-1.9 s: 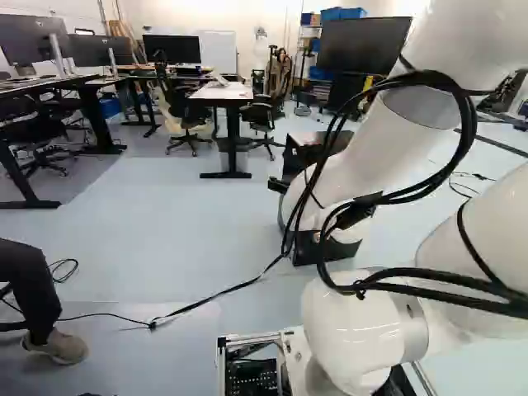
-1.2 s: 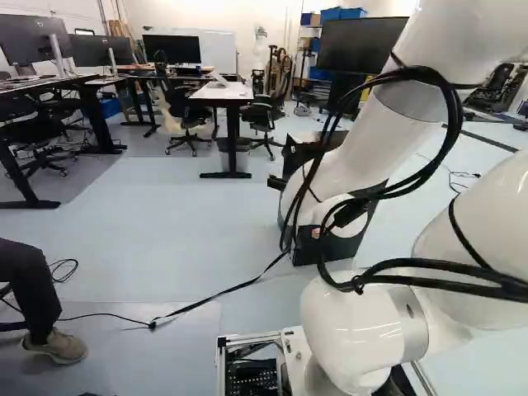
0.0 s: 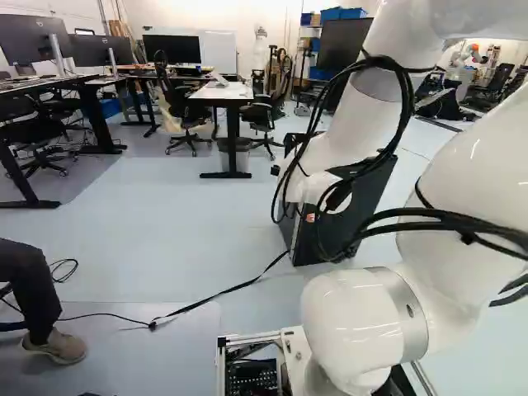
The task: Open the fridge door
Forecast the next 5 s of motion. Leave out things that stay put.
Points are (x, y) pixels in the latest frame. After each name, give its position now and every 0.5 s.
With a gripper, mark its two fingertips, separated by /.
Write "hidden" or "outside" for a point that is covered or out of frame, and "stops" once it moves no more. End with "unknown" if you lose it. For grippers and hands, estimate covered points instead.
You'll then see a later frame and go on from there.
robot gripper: (330, 144)/(297, 142) (333, 142)/(300, 141) (337, 141)/(305, 143) (339, 142)/(311, 148) (343, 143)/(317, 153) (344, 146)/(321, 160) (345, 148)/(326, 167) (343, 152)/(330, 177) (340, 153)/(332, 181) (337, 154)/(332, 185) (334, 154)/(331, 185)

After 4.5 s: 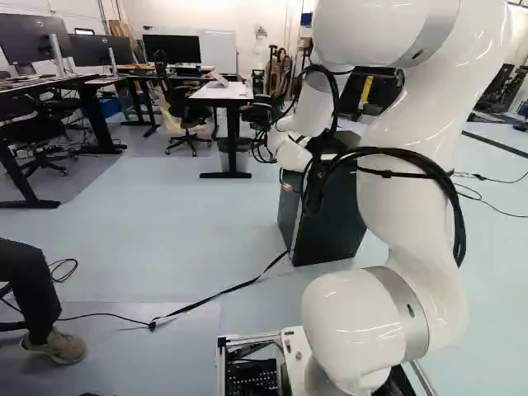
black mini fridge door: (339, 212) (339, 212) (339, 212) (339, 212) (340, 213) (344, 218) (352, 224) (360, 229) (366, 232) stops
black strap with cord: (224, 292) (224, 292) (224, 292) (224, 292) (225, 292) (227, 291) (229, 292) (231, 292) (233, 294) stops
robot gripper: (337, 154)/(332, 185) (334, 154)/(331, 185) (332, 154)/(330, 186) (330, 154)/(329, 186) (331, 155)/(332, 188) (338, 168)/(339, 201) (346, 179)/(349, 214) (355, 190)/(359, 226) (362, 196)/(366, 233) (366, 194)/(371, 231) (373, 188)/(378, 226)

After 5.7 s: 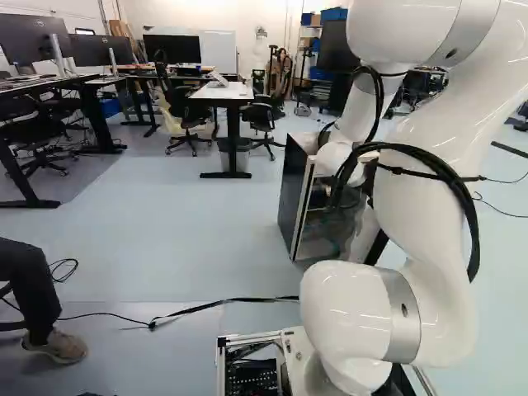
black mini fridge door: (375, 236) (385, 238) (396, 240) (405, 241) (412, 241) stops
black strap with cord: (237, 300) (240, 315) (248, 321) (258, 324) (267, 327) (272, 328) stops
robot gripper: (392, 187)/(396, 224) (408, 189)/(412, 226) (427, 190)/(428, 227) (444, 190)/(444, 227) (456, 190)/(455, 227) (460, 189)/(458, 226) (456, 183)/(450, 219) (449, 177)/(438, 210) (443, 173)/(428, 203) (436, 169)/(418, 197) (424, 165)/(402, 189)

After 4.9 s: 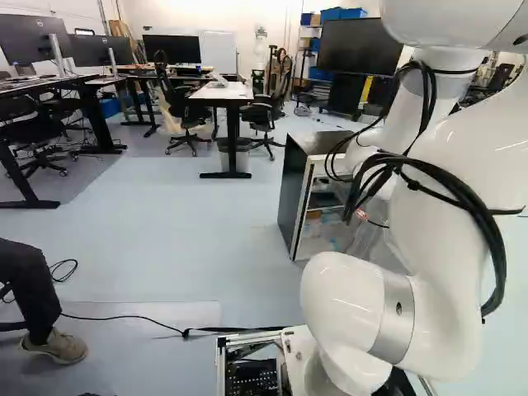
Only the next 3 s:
robot gripper: (429, 167)/(408, 191) (403, 160)/(378, 177) (371, 154)/(342, 163) (349, 152)/(317, 155) (330, 149)/(296, 148) (325, 149)/(291, 147) (323, 148)/(290, 147)

